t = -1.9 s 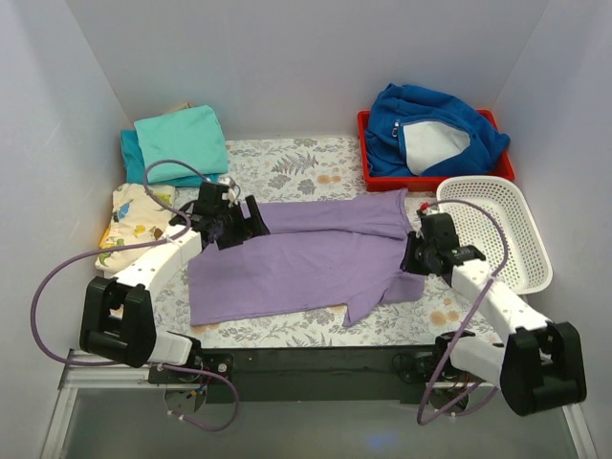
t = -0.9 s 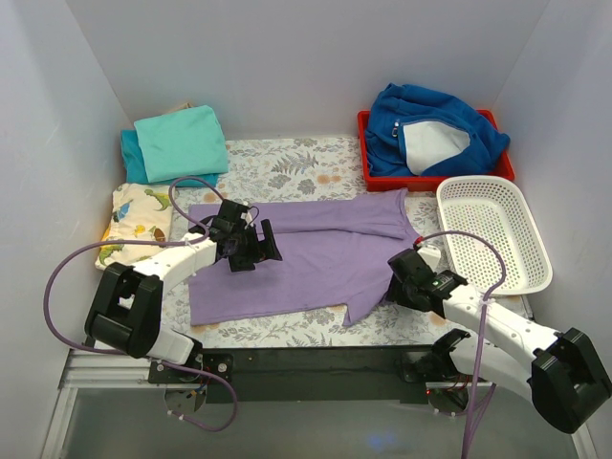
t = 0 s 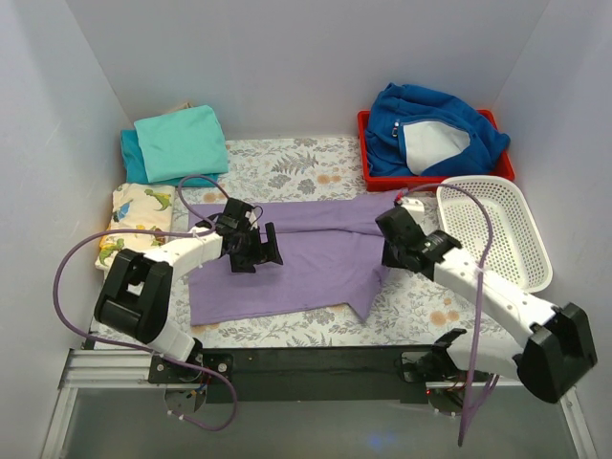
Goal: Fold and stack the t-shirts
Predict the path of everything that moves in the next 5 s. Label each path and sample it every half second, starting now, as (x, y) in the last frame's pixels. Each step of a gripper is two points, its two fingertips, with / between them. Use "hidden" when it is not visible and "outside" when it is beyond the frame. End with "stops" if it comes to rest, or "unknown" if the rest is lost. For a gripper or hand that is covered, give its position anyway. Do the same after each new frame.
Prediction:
robot's left gripper: (256, 270)/(282, 263) (256, 270)/(283, 263) (257, 268)/(284, 261) (256, 268)/(284, 261) (257, 268)/(285, 261) (257, 267)/(285, 260) (256, 265)/(284, 259) (254, 266)/(283, 260) (254, 267)/(282, 262) (245, 267)/(276, 259) (242, 276)/(274, 269)
robot's right gripper: (391, 257)/(391, 257) (372, 247)/(389, 244) (388, 275)/(407, 277) (388, 268)/(403, 271) (388, 266)/(388, 266) (398, 272)/(398, 272) (402, 288)/(402, 288) (410, 317)/(410, 317) (404, 304)/(404, 304) (412, 264)/(412, 264) (398, 239)/(398, 239)

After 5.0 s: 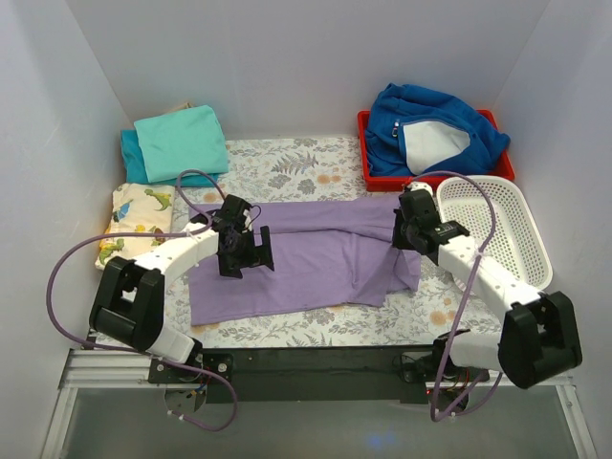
robot's right gripper: (398, 239)/(398, 239) (385, 218)/(387, 218) (378, 226)/(392, 225) (368, 273)/(380, 276) (364, 269)/(376, 272) (368, 274)/(369, 274) (361, 249)/(361, 249) (346, 231)/(365, 233) (363, 267)/(381, 271) (362, 274)/(374, 278) (360, 273)/(369, 276)

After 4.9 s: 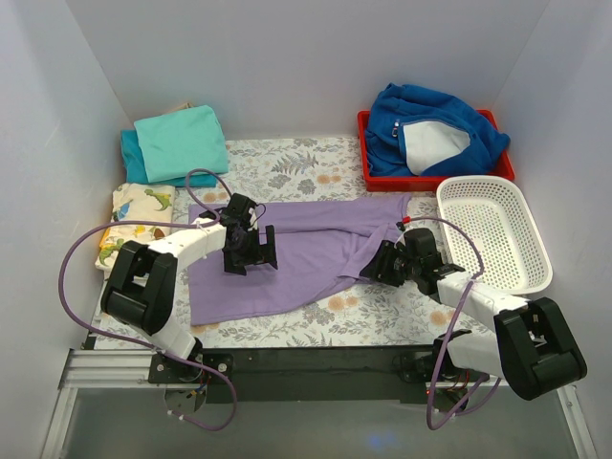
purple t-shirt: (295, 252) (295, 252) (295, 252) (298, 249) (300, 246) (301, 245) (301, 245) (300, 245) (302, 242) stops
robot's left gripper: (246, 273)/(277, 267) (244, 274)/(275, 268) (242, 275)/(274, 269) (234, 276)/(267, 269) (229, 276)/(262, 266) (220, 290)/(255, 284) (235, 296)/(252, 296) (237, 291)/(239, 291) (242, 278)/(244, 278) (228, 261)/(230, 261) (216, 262)/(218, 262)
robot's right gripper: (360, 272)/(370, 276) (363, 275)/(364, 276) (359, 249)/(359, 249) (359, 226)/(359, 226) (371, 219)/(371, 219) (365, 215)/(365, 215) (363, 216)/(363, 216) (364, 216)/(364, 216) (367, 223)/(367, 223) (368, 216)/(368, 216) (375, 218)/(375, 218)

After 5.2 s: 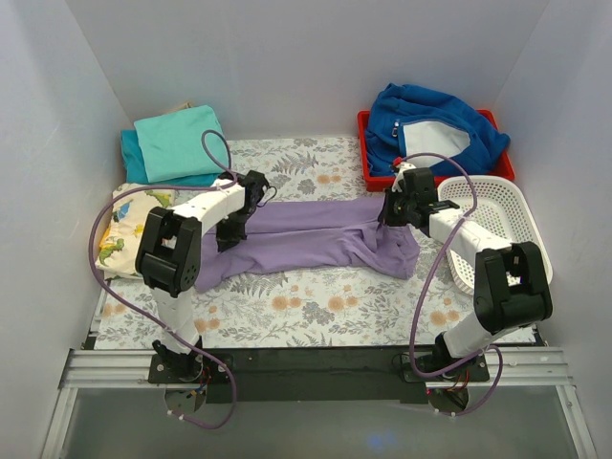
robot's left gripper: (217, 251)/(219, 251) (215, 243)/(224, 245) (200, 226)/(224, 228) (226, 261)/(251, 258) (219, 263)/(244, 258) (214, 263)/(239, 259) (209, 261)/(235, 258) (209, 261)/(234, 258) (207, 259)/(233, 256) (207, 254)/(234, 251) (207, 254)/(234, 251)
robot's right gripper: (380, 218)/(380, 218) (387, 218)/(389, 218) (390, 211)/(408, 210) (389, 246)/(402, 246) (393, 257)/(409, 257) (403, 264)/(403, 264) (426, 260)/(426, 260) (421, 259)/(441, 259) (379, 247)/(392, 250) (376, 249)/(381, 250) (375, 226)/(375, 226)

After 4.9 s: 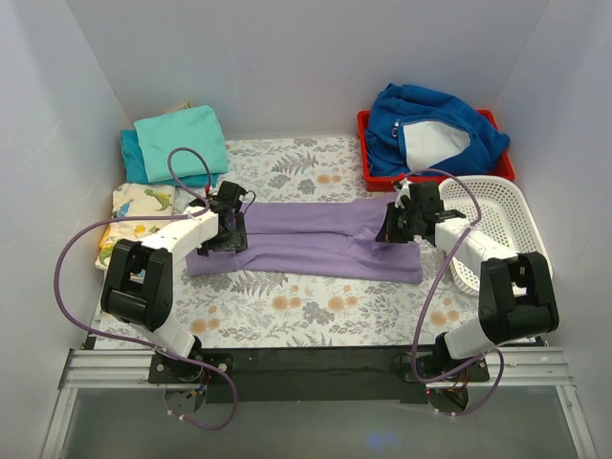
purple t-shirt: (305, 239) (305, 239) (305, 240) (305, 239) (298, 245) (287, 261) (284, 270) (284, 268) (284, 270) (284, 270) (281, 266)
robot's left gripper: (207, 254)/(234, 251) (206, 254)/(233, 250) (214, 237)/(241, 232) (222, 246)/(248, 242) (236, 267)/(265, 260) (278, 315)/(309, 311) (291, 315)/(326, 318) (252, 202)/(288, 195) (280, 182)/(309, 179) (302, 189)/(324, 185) (274, 179)/(297, 171)
robot's right gripper: (377, 238)/(377, 238) (369, 222)/(379, 223) (362, 218)/(375, 217) (352, 238)/(364, 236) (343, 223)/(354, 221) (299, 207)/(311, 202) (296, 216)/(308, 207) (326, 175)/(343, 167) (337, 219)/(353, 212) (336, 212)/(353, 205) (326, 234)/(341, 227)

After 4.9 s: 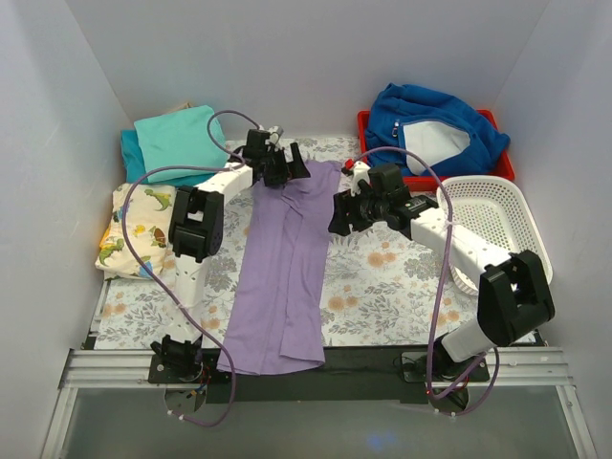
robot's left gripper: (285, 182)/(308, 176) (269, 176)/(291, 168) (278, 180)/(280, 179) (269, 165)/(271, 165) (250, 167)/(271, 163) (256, 183)/(273, 180) (261, 187)/(275, 184) (261, 190)/(273, 187) (267, 193)/(269, 192) (265, 189)/(267, 189) (249, 214)/(274, 203)
robot's right gripper: (328, 229)/(344, 221) (314, 247)/(329, 239) (300, 254)/(314, 245) (294, 274)/(305, 267) (294, 281)/(306, 274) stops

